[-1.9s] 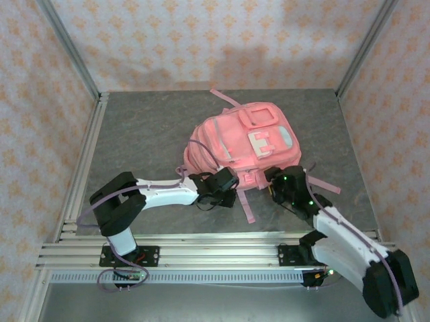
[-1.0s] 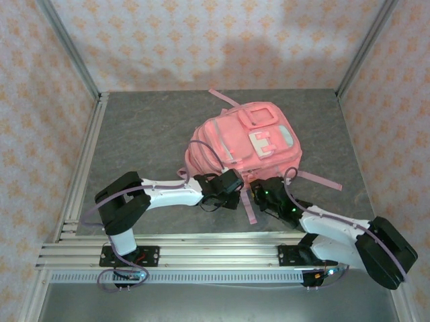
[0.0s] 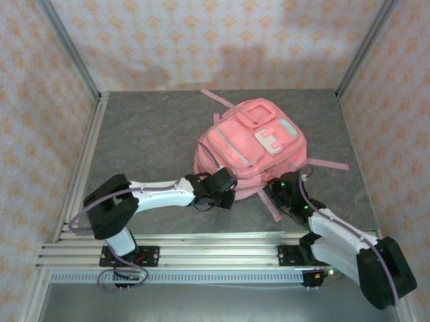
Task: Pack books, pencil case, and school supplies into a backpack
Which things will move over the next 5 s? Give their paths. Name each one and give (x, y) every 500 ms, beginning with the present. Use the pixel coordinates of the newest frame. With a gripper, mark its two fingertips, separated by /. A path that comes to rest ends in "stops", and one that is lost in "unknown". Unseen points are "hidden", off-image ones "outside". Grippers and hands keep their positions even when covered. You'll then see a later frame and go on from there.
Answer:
pink backpack: (251, 148) (252, 148) (253, 148) (254, 148) (255, 148) (256, 148) (256, 148) (256, 148) (257, 147) (260, 146) (260, 144)
robot's left gripper: (231, 202)/(232, 203) (246, 206)/(248, 207) (247, 207)/(248, 208) (244, 207)/(246, 208) (239, 205)/(241, 206) (245, 205)/(247, 206) (245, 205)/(247, 206) (246, 206)/(247, 206) (243, 204)/(245, 205) (239, 201)/(240, 201) (247, 197)/(247, 197)
robot's right gripper: (263, 185)/(263, 185) (263, 180)/(267, 188) (253, 189)/(257, 196) (256, 191)/(256, 191) (265, 186)/(265, 186) (263, 188)/(267, 194) (251, 192)/(256, 201) (252, 191)/(252, 192) (256, 194)/(256, 194) (269, 188)/(269, 188) (269, 177)/(274, 184)

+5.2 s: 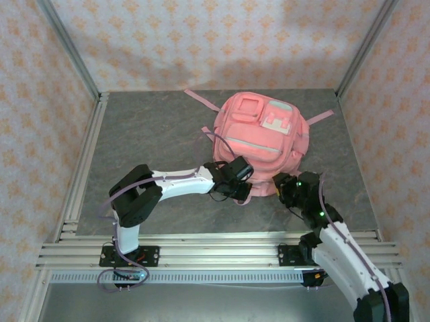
robot's left gripper: (247, 197)/(247, 197) (247, 197)/(247, 197) (247, 197)/(247, 197) (243, 195)/(243, 195) (236, 192)/(236, 192) (236, 193)/(236, 193) (240, 198)/(240, 198) (239, 198)/(240, 198) (238, 195)/(238, 195) (232, 190)/(232, 190) (248, 192)/(248, 192)
robot's right gripper: (266, 181)/(270, 187) (254, 184)/(258, 189) (261, 181)/(261, 181) (261, 181)/(261, 181) (263, 183)/(263, 183) (260, 182)/(267, 188) (245, 184)/(250, 193) (243, 183)/(245, 187) (248, 186)/(248, 186) (260, 188)/(260, 188) (275, 182)/(281, 188)

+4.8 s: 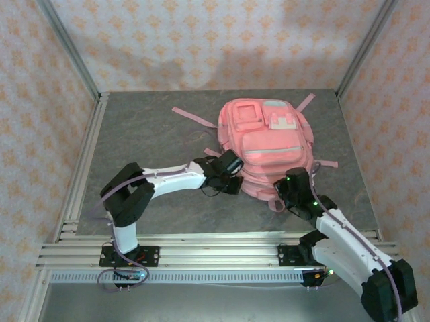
robot's left gripper: (239, 191)/(239, 191) (251, 193)/(251, 193) (250, 193)/(250, 193) (250, 193)/(250, 193) (251, 195)/(251, 195) (248, 194)/(248, 194) (247, 194)/(247, 194) (246, 194)/(246, 194) (246, 194)/(246, 194) (246, 192)/(246, 192) (243, 188)/(243, 188)
robot's right gripper: (272, 186)/(272, 186) (271, 182)/(277, 191) (259, 185)/(263, 195) (259, 187)/(259, 187) (264, 190)/(264, 190) (271, 193)/(271, 193) (276, 190)/(276, 191) (263, 190)/(269, 200) (255, 185)/(261, 196) (264, 188)/(264, 188) (265, 189)/(265, 189)

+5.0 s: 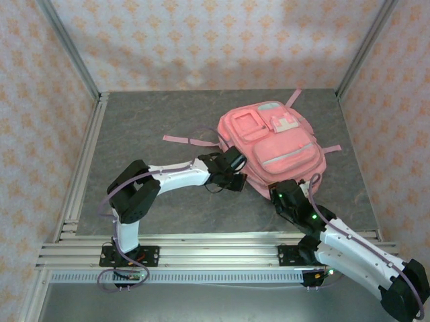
pink backpack: (272, 150) (272, 150) (272, 150) (272, 150) (272, 150) (265, 149) (247, 150) (226, 156) (210, 160) (211, 160) (215, 159)
robot's left gripper: (243, 188)/(243, 188) (239, 182)/(239, 182) (235, 177)/(235, 177) (234, 176)/(234, 176) (222, 173)/(229, 173) (199, 159)/(212, 158) (164, 160)/(179, 157) (153, 159)/(172, 155) (149, 169)/(168, 158) (150, 154)/(165, 142) (162, 142)/(181, 131)
robot's right gripper: (265, 189)/(265, 189) (265, 190)/(265, 190) (265, 190)/(265, 190) (265, 189)/(265, 189) (265, 190)/(265, 190) (249, 189)/(249, 189) (203, 184)/(203, 184) (174, 195)/(189, 202) (173, 190)/(190, 188) (211, 168)/(232, 163) (238, 163)/(264, 157)

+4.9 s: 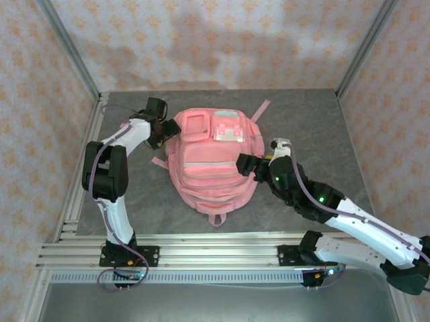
robot's left gripper: (164, 142)/(179, 133) (127, 135)/(151, 124) (129, 151)/(154, 150) (133, 150)/(157, 150) stops
robot's right gripper: (234, 163)/(258, 158) (265, 140)/(295, 141) (285, 144)/(312, 143) (290, 161)/(315, 161) (286, 145)/(309, 145) (286, 155)/(309, 155) (284, 144)/(307, 143) (284, 147)/(307, 147) stops

